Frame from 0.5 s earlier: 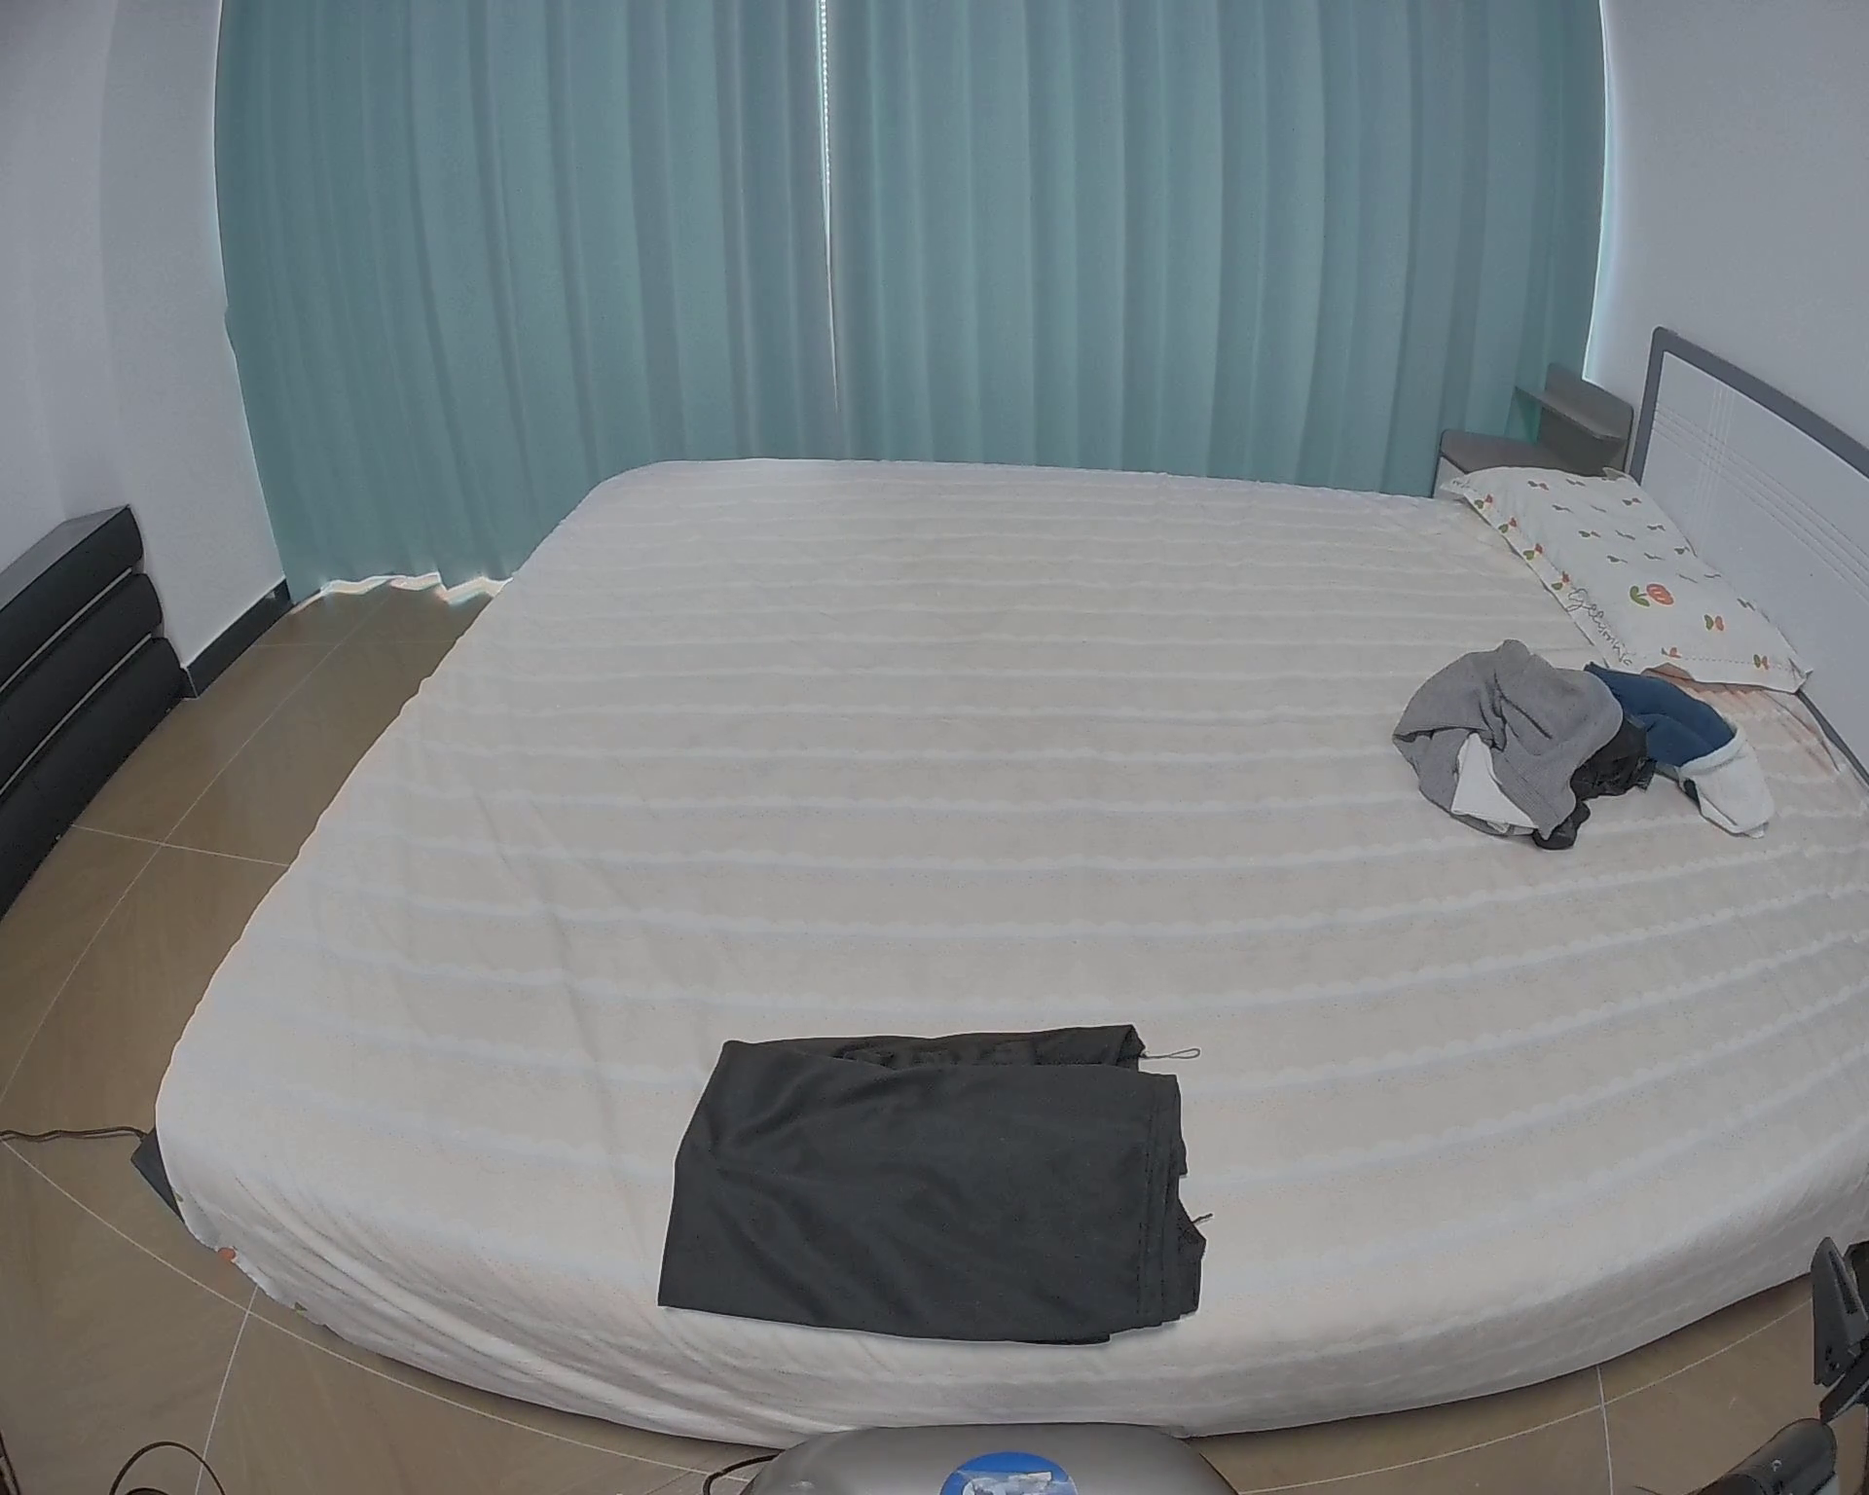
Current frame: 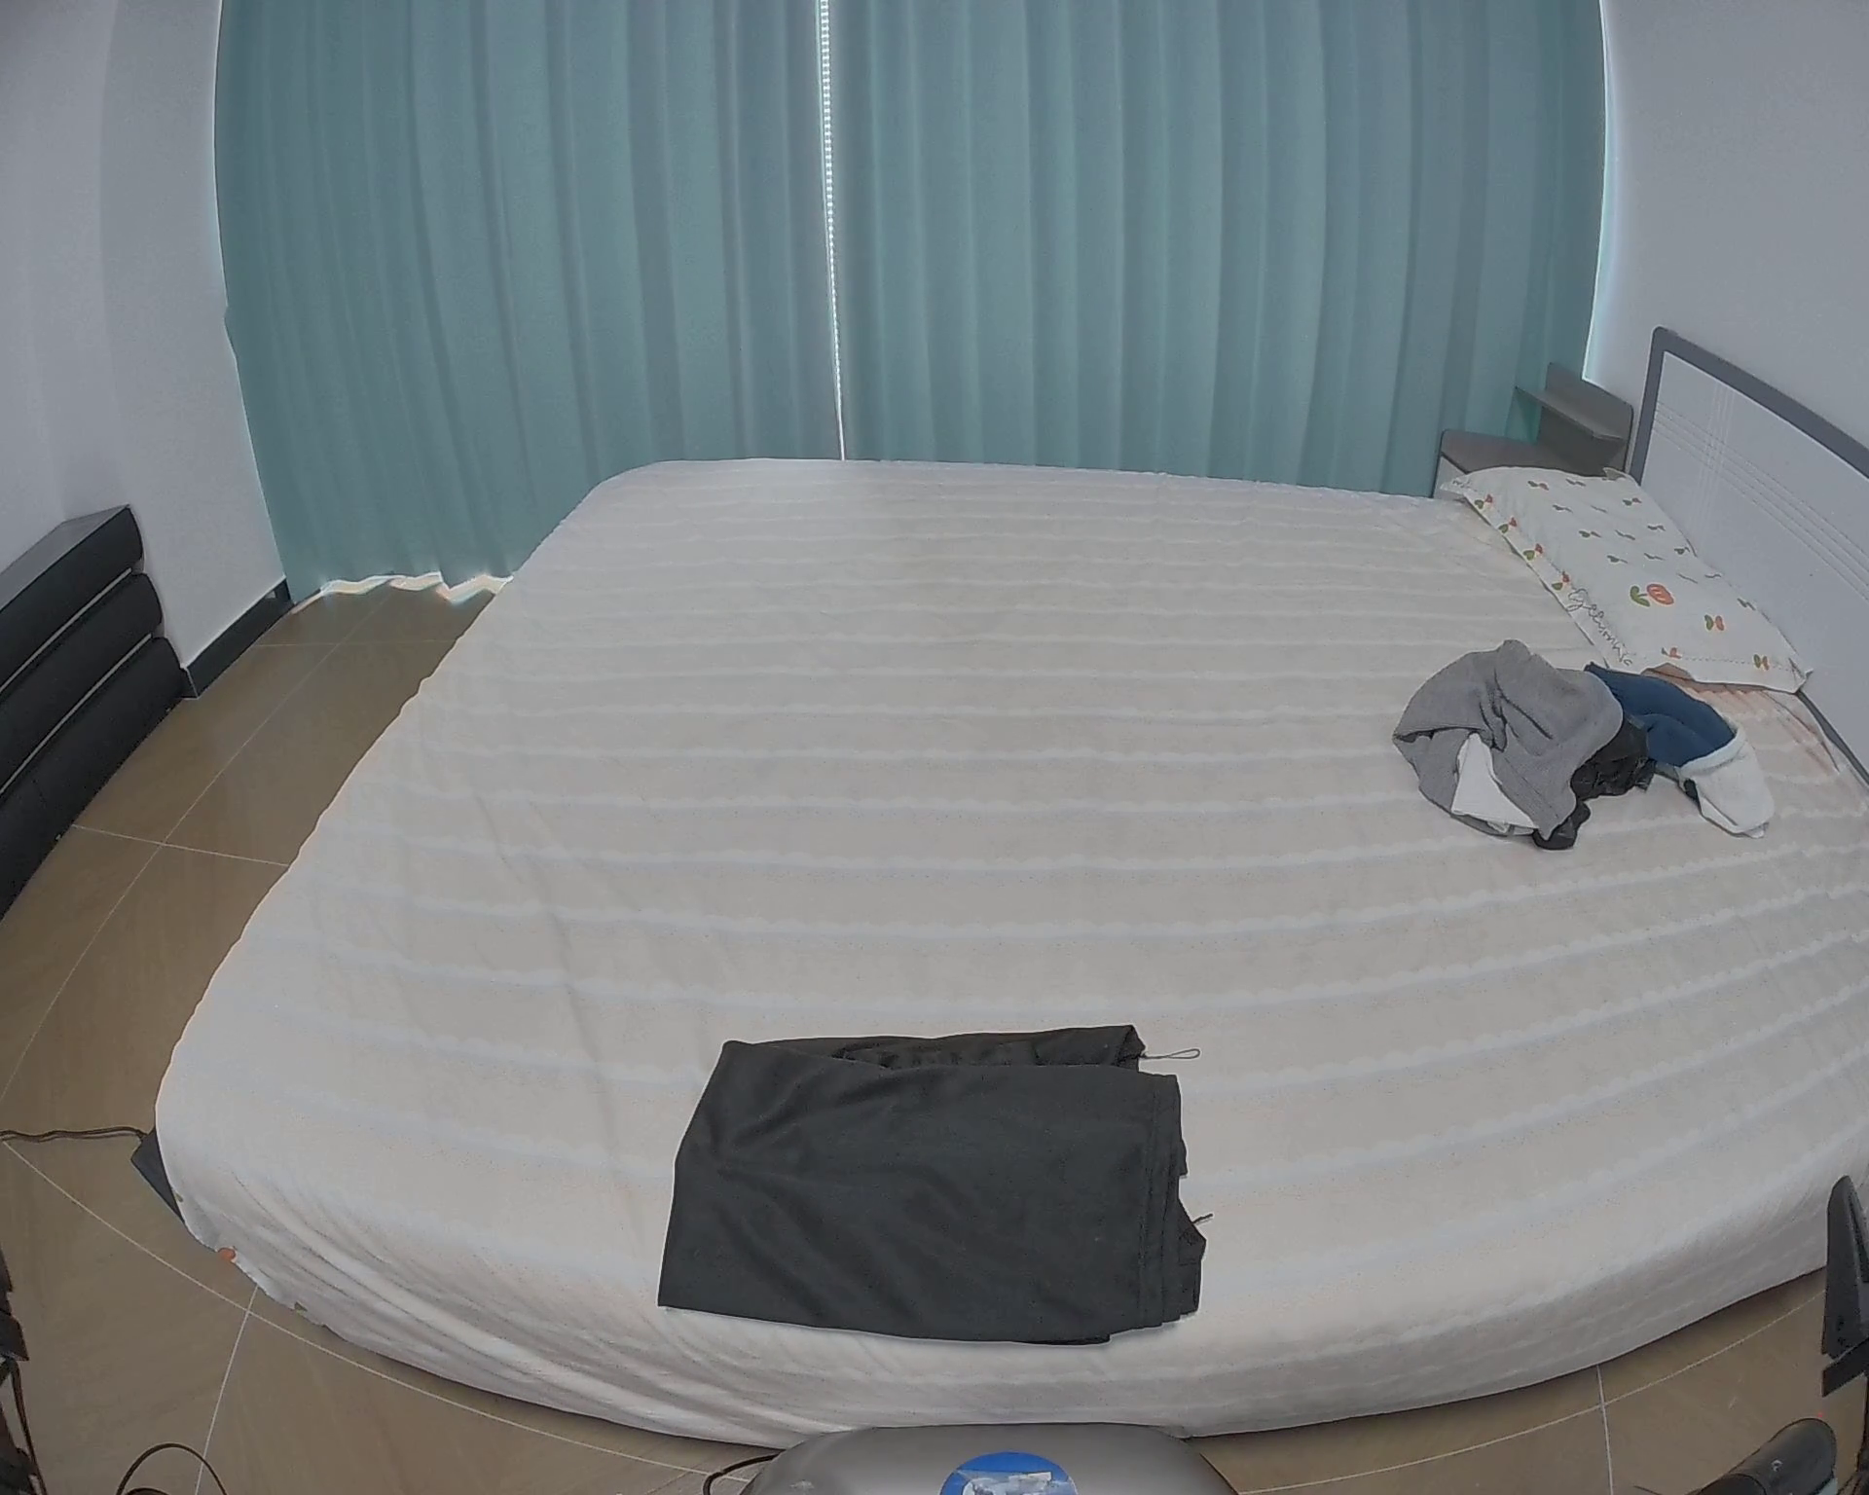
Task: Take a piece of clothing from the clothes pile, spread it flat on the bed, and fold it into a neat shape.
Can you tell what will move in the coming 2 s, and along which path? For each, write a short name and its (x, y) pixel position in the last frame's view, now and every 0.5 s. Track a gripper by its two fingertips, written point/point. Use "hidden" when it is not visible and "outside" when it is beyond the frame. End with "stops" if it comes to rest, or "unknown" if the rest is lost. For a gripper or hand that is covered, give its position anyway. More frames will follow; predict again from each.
robot's left gripper: outside outside/(70, 1168) (57, 1219)/(189, 1274) (123, 1240)/(257, 1330) (92, 1248)/(225, 1307)
robot's right gripper: (1849, 1169)/outside (1781, 1230)/outside (1744, 1269)/(1846, 1204) stops

